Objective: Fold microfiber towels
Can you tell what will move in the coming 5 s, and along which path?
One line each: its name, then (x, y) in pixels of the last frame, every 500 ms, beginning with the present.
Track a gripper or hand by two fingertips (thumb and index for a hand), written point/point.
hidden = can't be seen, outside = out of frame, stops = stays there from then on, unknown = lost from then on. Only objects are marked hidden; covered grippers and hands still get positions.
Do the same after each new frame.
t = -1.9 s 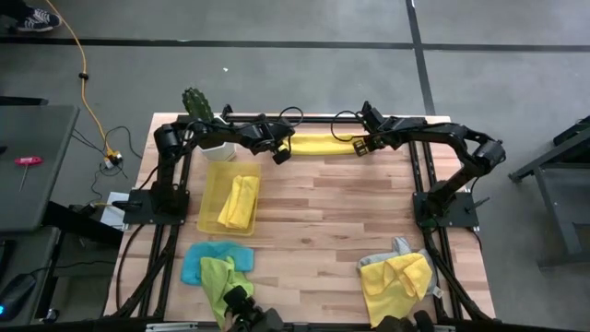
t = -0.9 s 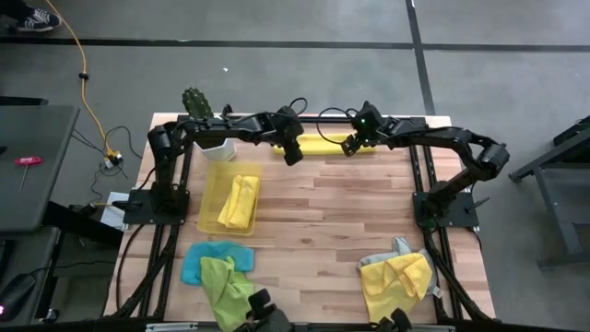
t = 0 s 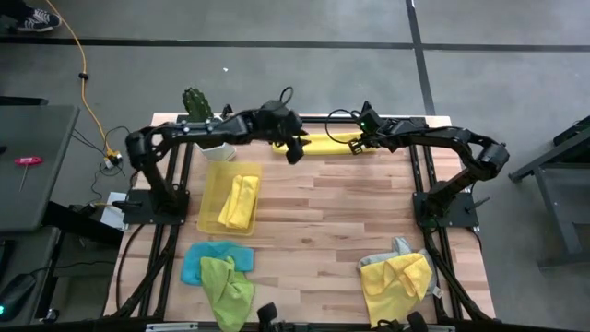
yellow microfiber towel: (324, 144) (324, 144) (324, 144) (331, 150) (339, 156) (340, 163) (341, 163) (341, 163) (342, 164) (338, 161) (338, 159)
robot's left gripper: (308, 137)/(311, 144) (291, 138)/(294, 145) (290, 141)/(292, 150) (285, 141)/(289, 149) (297, 148)/(301, 154) (302, 144)/(307, 150) (300, 135)/(300, 135) (307, 137)/(307, 137) (303, 144)/(303, 144) (294, 150)/(294, 150) (292, 153)/(292, 153)
robot's right gripper: (366, 138)/(367, 138) (364, 145)/(364, 145) (370, 148)/(370, 148) (386, 163)/(386, 163) (382, 179)/(382, 179) (379, 190)/(379, 190) (379, 181)/(379, 181) (373, 180)/(373, 180) (375, 186)/(375, 186) (376, 177)/(376, 177) (378, 158)/(378, 158)

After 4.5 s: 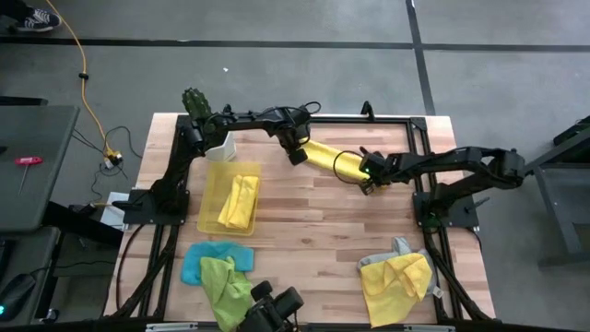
hand on the left: outside outside outside outside outside outside (253, 322)/(249, 309) (256, 319)/(252, 303) (257, 318)/(253, 302) (259, 318)/(256, 303) (262, 318)/(260, 304)
robot's left gripper: (294, 150)/(294, 150) (292, 153)/(292, 153) (294, 146)/(294, 146) (287, 137)/(287, 137) (283, 144)/(283, 144) (282, 147)/(282, 147) (283, 149)/(283, 149) (284, 145)/(284, 145) (284, 146)/(284, 146) (285, 147)/(285, 147) (290, 149)/(290, 149)
robot's right gripper: (376, 177)/(376, 177) (378, 158)/(378, 158) (390, 156)/(390, 156) (387, 164)/(396, 163) (376, 169)/(387, 166) (378, 168)/(388, 165) (377, 168)/(387, 165) (377, 168)/(386, 165) (378, 170)/(387, 169) (382, 167)/(384, 166) (392, 157)/(392, 157)

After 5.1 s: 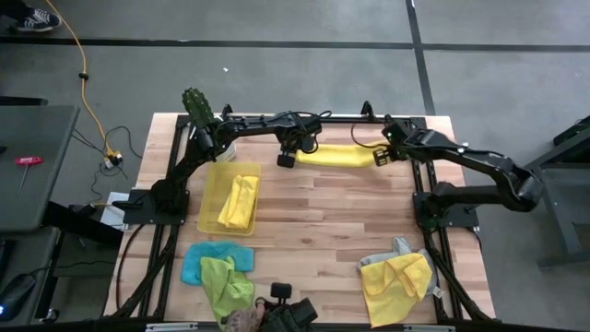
yellow microfiber towel: (338, 155) (339, 152) (339, 152) (337, 150) (336, 148) (341, 146) (345, 144) (345, 142) stops
hand on the left: (263, 318)/(261, 304) (266, 312)/(268, 295) (274, 323)/(276, 309) (275, 326)/(276, 315) (276, 329)/(276, 319) (278, 326)/(279, 314) (281, 322)/(282, 310) (283, 324)/(285, 311) (285, 326)/(287, 313) (287, 327)/(289, 315) outside
robot's left gripper: (290, 149)/(290, 149) (297, 144)/(297, 144) (306, 147)/(306, 147) (304, 138)/(304, 138) (312, 150)/(312, 150) (302, 142)/(302, 142) (313, 143)/(313, 143) (322, 148)/(322, 148) (324, 146)/(324, 146) (325, 146)/(325, 146) (322, 144)/(322, 144)
robot's right gripper: (392, 152)/(392, 152) (386, 149)/(386, 149) (384, 148)/(384, 148) (375, 145)/(375, 145) (362, 143)/(362, 143) (342, 147)/(342, 147) (376, 136)/(376, 136) (396, 129)/(396, 129) (364, 135)/(364, 135) (377, 123)/(377, 123) (374, 128)/(374, 128)

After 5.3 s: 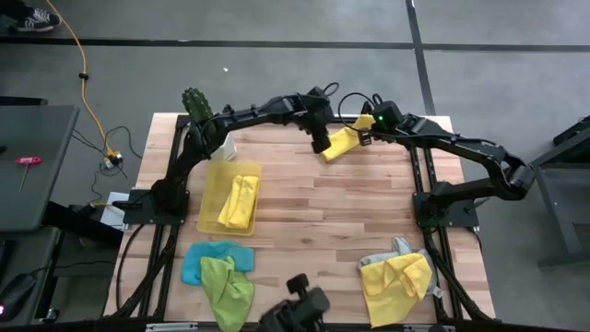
yellow microfiber towel: (343, 139) (344, 139) (344, 139) (344, 139) (344, 139) (344, 140) (343, 141) (341, 145) (341, 147) (341, 148) (334, 150)
robot's left gripper: (328, 135)/(328, 135) (354, 125)/(354, 125) (347, 139)/(347, 139) (348, 151)/(348, 151) (320, 137)/(320, 137) (320, 142)/(320, 142) (317, 144)/(317, 144) (305, 153)/(305, 153) (300, 155)/(300, 155) (319, 152)/(319, 152) (294, 157)/(294, 157)
robot's right gripper: (374, 128)/(374, 128) (371, 130)/(371, 130) (371, 132)/(371, 132) (373, 125)/(373, 125) (372, 130)/(372, 130) (371, 131)/(371, 131) (370, 132)/(370, 132) (366, 140)/(366, 140) (378, 156)/(378, 156) (377, 153)/(377, 153) (373, 152)/(373, 152)

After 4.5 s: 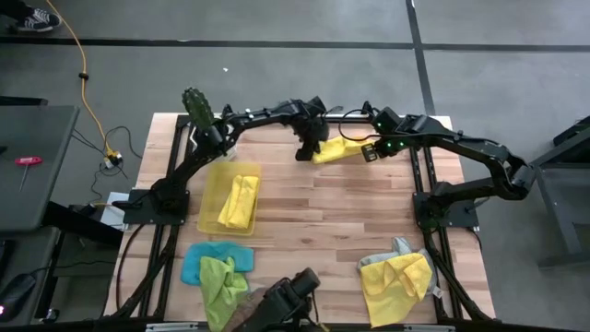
yellow microfiber towel: (341, 148) (334, 150) (335, 146) (338, 151) (341, 160) (342, 168) (340, 169) (334, 165) (330, 163) (327, 161) (322, 160)
hand on the left: outside outside (266, 315)/(264, 302) (266, 316)/(264, 303) (268, 320)/(266, 307) (270, 325)/(269, 313) (269, 324)/(268, 312) (262, 319)/(259, 305) (251, 318)/(247, 304) stops
robot's left gripper: (319, 152)/(319, 152) (294, 157)/(294, 157) (295, 158)/(295, 158) (301, 149)/(301, 149) (297, 158)/(297, 158) (297, 165)/(297, 165) (294, 158)/(294, 158) (293, 140)/(293, 140) (274, 144)/(274, 144) (275, 154)/(275, 154) (279, 156)/(279, 156)
robot's right gripper: (377, 153)/(377, 153) (373, 152)/(373, 152) (383, 131)/(384, 131) (387, 145)/(387, 145) (388, 160)/(388, 160) (396, 181)/(396, 181) (391, 174)/(391, 174) (385, 170)/(385, 170) (370, 163)/(370, 163) (369, 163)/(369, 163) (356, 157)/(357, 157)

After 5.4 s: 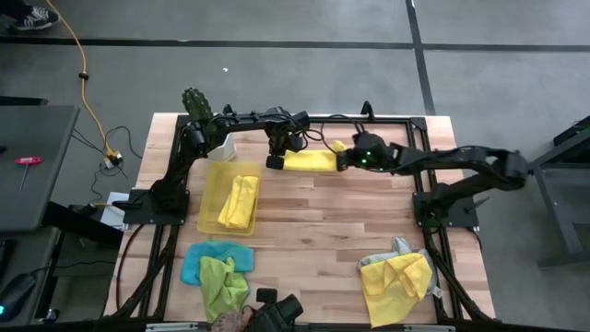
robot's left gripper: (279, 156)/(279, 156) (279, 156)/(279, 156) (279, 156)/(279, 156) (279, 156)/(279, 156) (281, 151)/(281, 151) (291, 140)/(291, 140) (300, 146)/(300, 146) (294, 164)/(294, 164) (291, 155)/(291, 155) (294, 162)/(293, 166) (295, 160)/(292, 172)
robot's right gripper: (337, 154)/(337, 154) (317, 156)/(317, 156) (299, 154)/(299, 154) (294, 156)/(296, 155) (291, 158)/(297, 152) (305, 159)/(311, 150) (317, 162)/(320, 158) (318, 170)/(320, 166) (325, 160)/(327, 157) (324, 164)/(326, 160) (323, 166)/(325, 162)

